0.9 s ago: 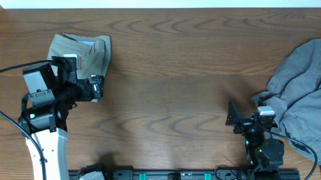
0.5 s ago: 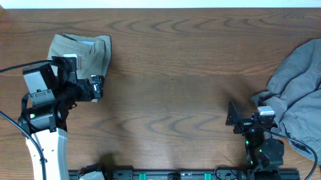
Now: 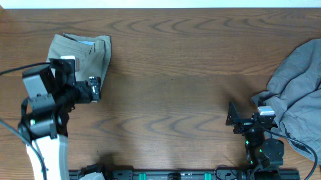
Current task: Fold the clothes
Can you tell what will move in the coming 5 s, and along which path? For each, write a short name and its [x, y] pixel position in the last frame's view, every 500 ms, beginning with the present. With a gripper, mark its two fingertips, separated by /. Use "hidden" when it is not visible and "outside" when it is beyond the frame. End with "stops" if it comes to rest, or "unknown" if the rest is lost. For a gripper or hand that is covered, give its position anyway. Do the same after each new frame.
robot's left gripper: [73, 79]/[100, 79] [86, 90]/[115, 95] [96, 103]/[123, 110] stops

